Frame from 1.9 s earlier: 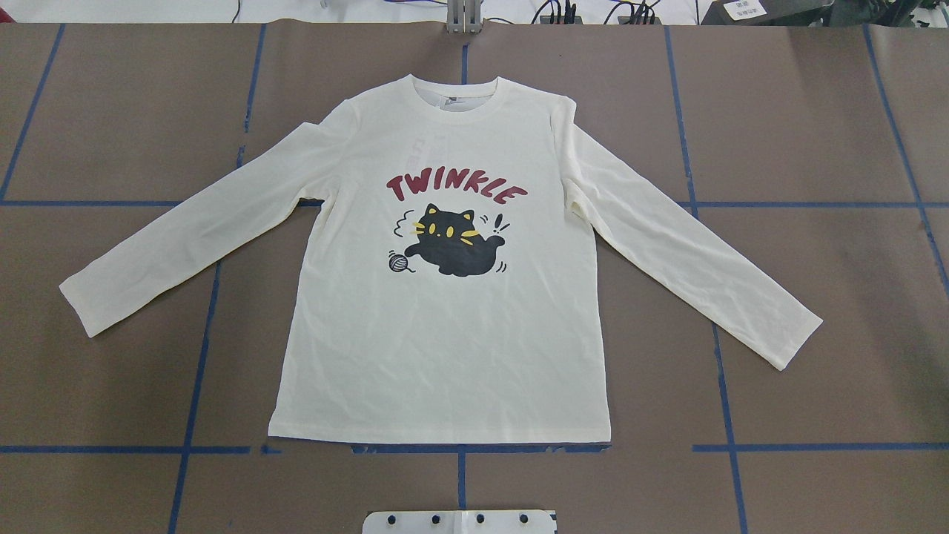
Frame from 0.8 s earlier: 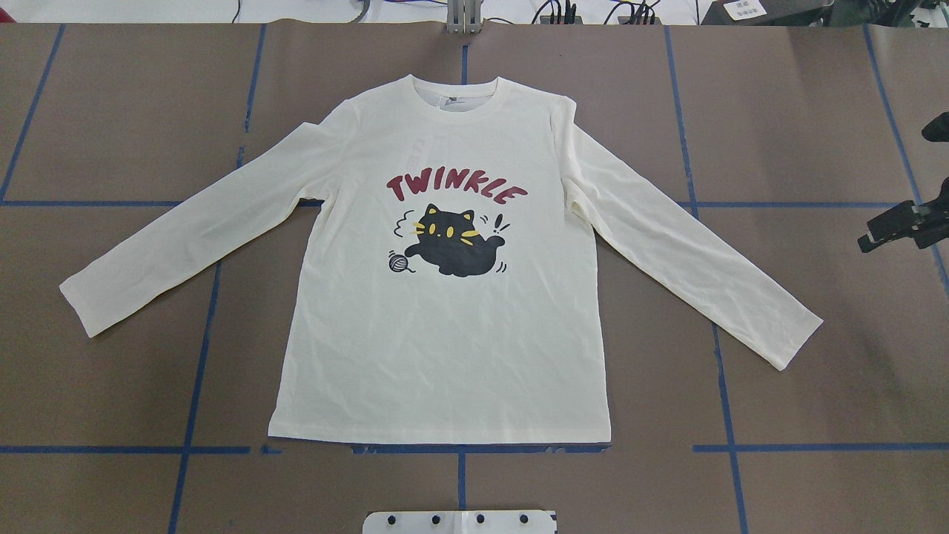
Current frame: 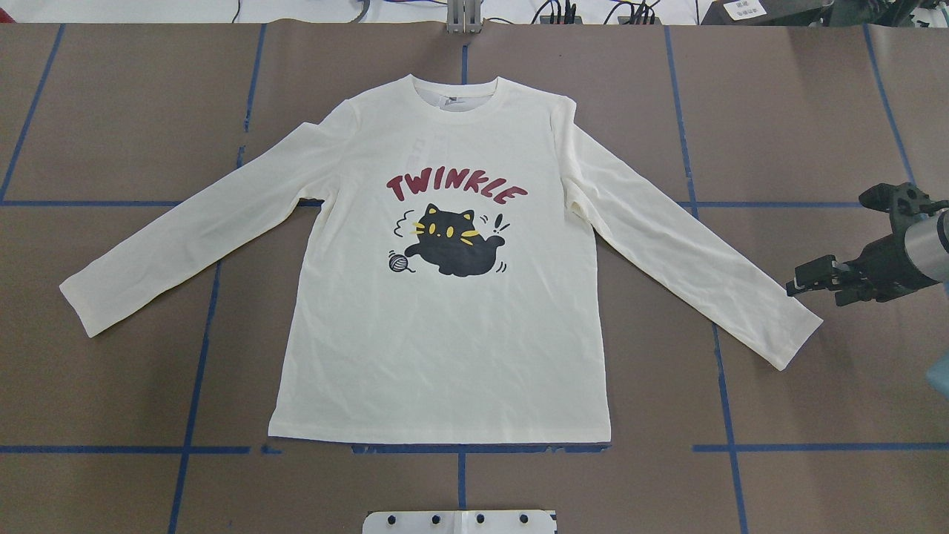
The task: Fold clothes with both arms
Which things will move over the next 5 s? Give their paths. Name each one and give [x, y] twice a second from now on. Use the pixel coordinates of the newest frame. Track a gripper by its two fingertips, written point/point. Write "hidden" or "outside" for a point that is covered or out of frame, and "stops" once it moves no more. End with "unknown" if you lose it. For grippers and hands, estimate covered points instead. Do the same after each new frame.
white long-sleeved shirt: [443, 263] [443, 263] [443, 263] [443, 263] [443, 263] [443, 263] [439, 262] [423, 260] [412, 261] stops
robot's right gripper: [788, 293]/[834, 303] [792, 312]/[839, 324] [794, 322]/[829, 332] [801, 320]/[830, 327] [802, 316]/[829, 323] [811, 319]/[812, 320] [766, 291]/[766, 291] [604, 193]/[605, 193] [417, 144]/[418, 144] [336, 175]/[337, 176] [304, 186]/[324, 196]

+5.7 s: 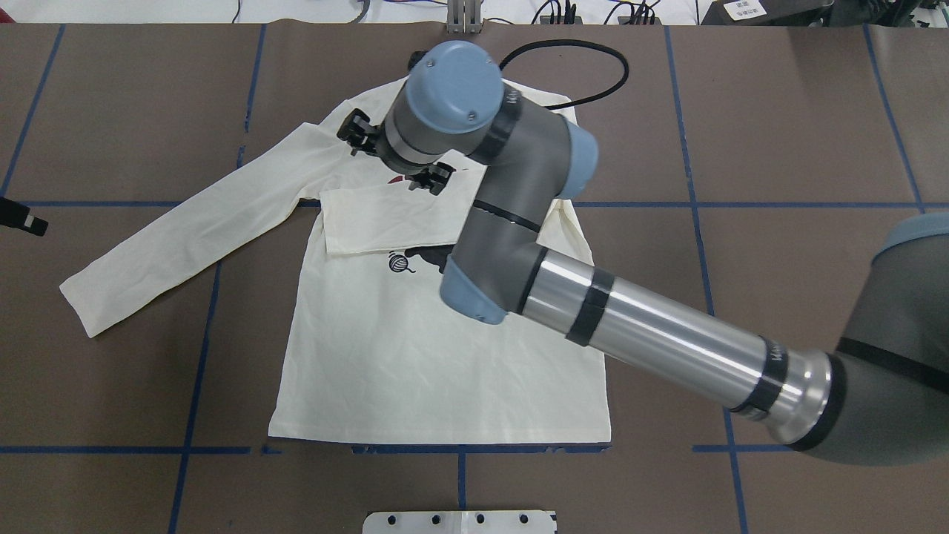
white long-sleeved shirt: [411, 261] [411, 261] [411, 261] [411, 261] [414, 261] [424, 260] [436, 261] [444, 263] stops
robot's left gripper: [10, 239]/[56, 243] [32, 275]/[75, 276] [49, 289]/[83, 291] [61, 293]/[83, 295] [88, 284]/[89, 285] [162, 240]/[163, 240] [341, 147]/[343, 146] [551, 177]/[553, 177] [581, 205]/[610, 195] [465, 215]/[512, 205] [366, 222]/[410, 216]
robot's right gripper: [412, 151]/[462, 183] [567, 154]/[614, 186] [587, 156]/[634, 188] [591, 157]/[638, 189] [596, 161]/[643, 192] [623, 162]/[670, 192] [739, 163]/[788, 186] [796, 163]/[846, 184] [786, 165]/[837, 186] [671, 217]/[720, 243] [579, 347]/[627, 379]

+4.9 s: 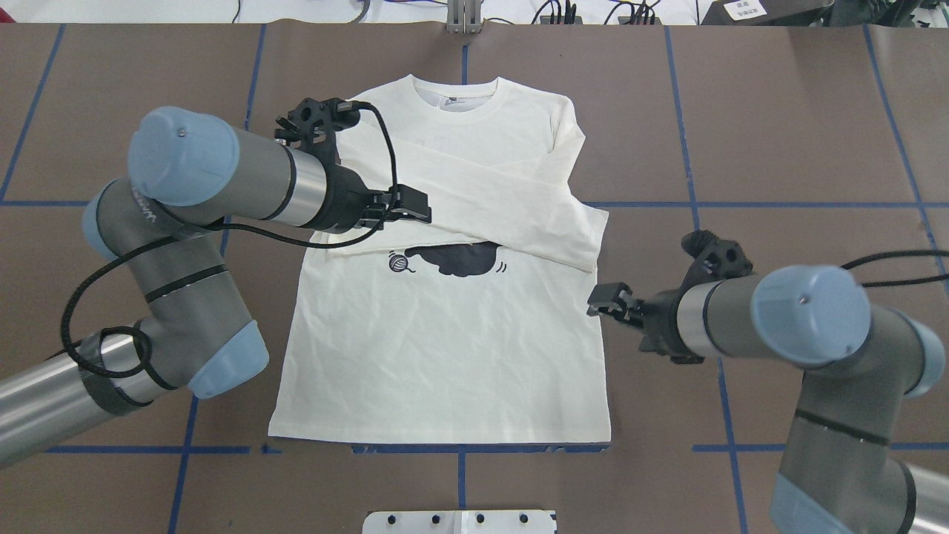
robot's left gripper: [388, 221]/[432, 215] [349, 223]/[393, 216] [347, 223]/[391, 216] [346, 223]/[390, 216] [300, 281]/[343, 270] [263, 396]/[304, 381] [268, 443]/[303, 430] [265, 445]/[299, 432] [272, 441]/[292, 433] [284, 433]/[285, 433] [292, 439]/[293, 439]
robot's right gripper: [595, 309]/[643, 340] [573, 408]/[619, 439] [580, 426]/[620, 452] [600, 436]/[607, 440] [600, 434]/[601, 435] [598, 434]/[599, 434] [598, 433]/[600, 434] [598, 433]/[600, 434] [598, 432]/[600, 433] [598, 432]/[600, 433] [626, 448]/[627, 448]

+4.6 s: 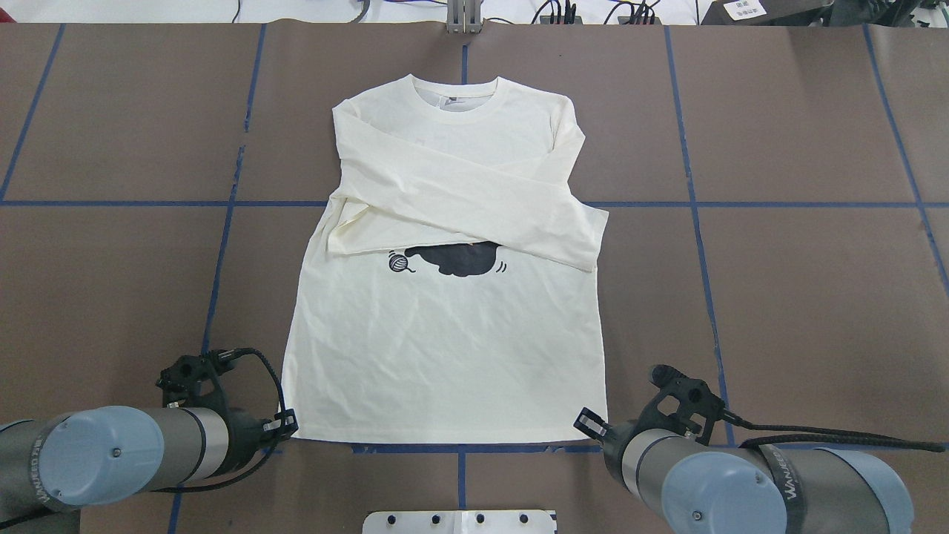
white long-sleeved shirt: [449, 266] [458, 278] [472, 299] [476, 252] [476, 224] [474, 210] stops
robot's left gripper: [284, 433]/[285, 432] [294, 444]/[295, 443] [294, 468]/[295, 467] [325, 319]/[326, 318] [340, 219]/[341, 219] [342, 155]/[343, 154] [342, 141]/[343, 141] [325, 120]/[339, 116] [332, 105]/[357, 96] [329, 109]/[353, 100] [324, 114]/[348, 105]
robot's right gripper: [600, 432]/[601, 433] [631, 454]/[633, 455] [655, 443]/[656, 444] [622, 289]/[624, 289] [619, 179]/[621, 180] [607, 128]/[608, 128] [605, 132]/[606, 133] [590, 125]/[607, 132] [596, 179]/[627, 194] [608, 254]/[640, 271] [608, 264]/[635, 278]

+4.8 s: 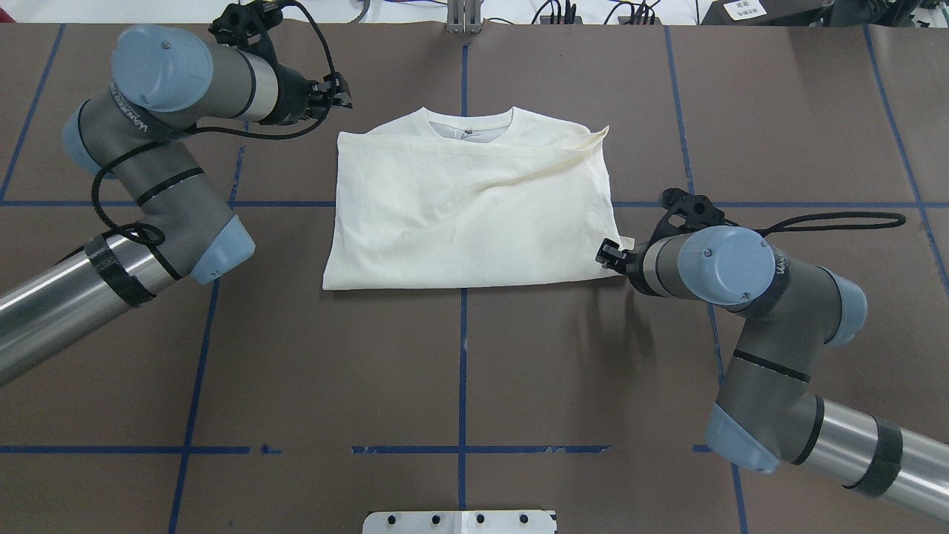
white long-sleeved shirt: [474, 205] [474, 205] [490, 227] [536, 295] [546, 338] [547, 344] [547, 344] [546, 342] [515, 318] [477, 264] [464, 245]
robot's left gripper: [326, 112]/[351, 103] [321, 116]/[345, 108] [322, 115]/[347, 105] [336, 122]/[367, 108] [345, 214]/[393, 190] [362, 307]/[402, 282] [364, 318]/[398, 296] [374, 313]/[395, 300] [368, 230]/[368, 230] [395, 119]/[396, 118] [396, 111]/[417, 98]
robot's right gripper: [606, 262]/[636, 278] [620, 268]/[624, 270] [639, 294]/[641, 295] [630, 424]/[632, 425] [617, 518]/[630, 524] [612, 415]/[661, 448] [621, 376]/[674, 416] [623, 374]/[676, 414] [625, 366]/[677, 406] [622, 359]/[674, 400] [585, 346]/[634, 384]

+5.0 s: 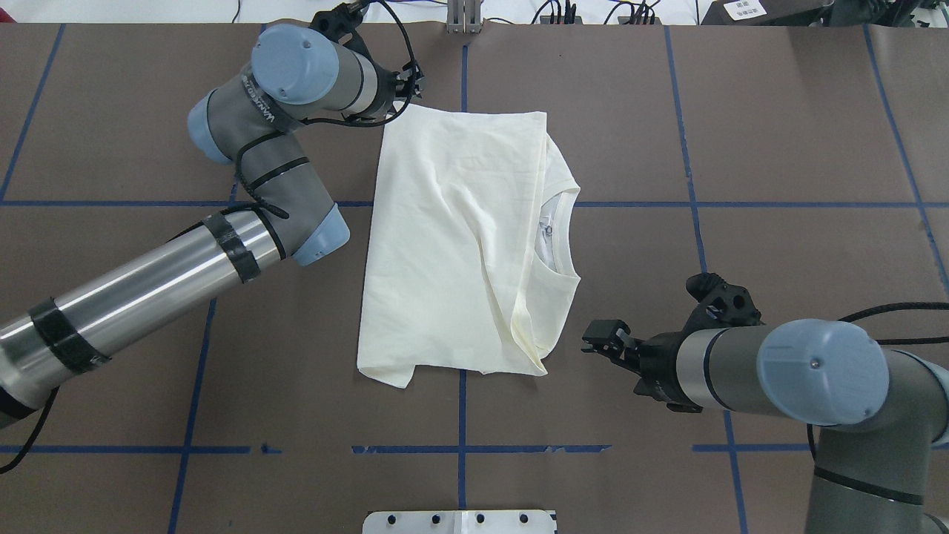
robot's left gripper: [396, 110]/[417, 97] [370, 140]/[394, 126] [367, 142]/[391, 128] [367, 142]/[392, 127] [370, 141]/[395, 126] [381, 153]/[406, 138] [387, 271]/[412, 255] [370, 356]/[400, 336] [367, 376]/[398, 356] [363, 379]/[391, 361] [377, 378]/[379, 377]
robot's right gripper: [586, 346]/[635, 385] [526, 332]/[575, 363] [512, 328]/[559, 359] [511, 334]/[553, 361] [526, 344]/[538, 352] [533, 343]/[535, 345] [542, 346]/[544, 348] stops

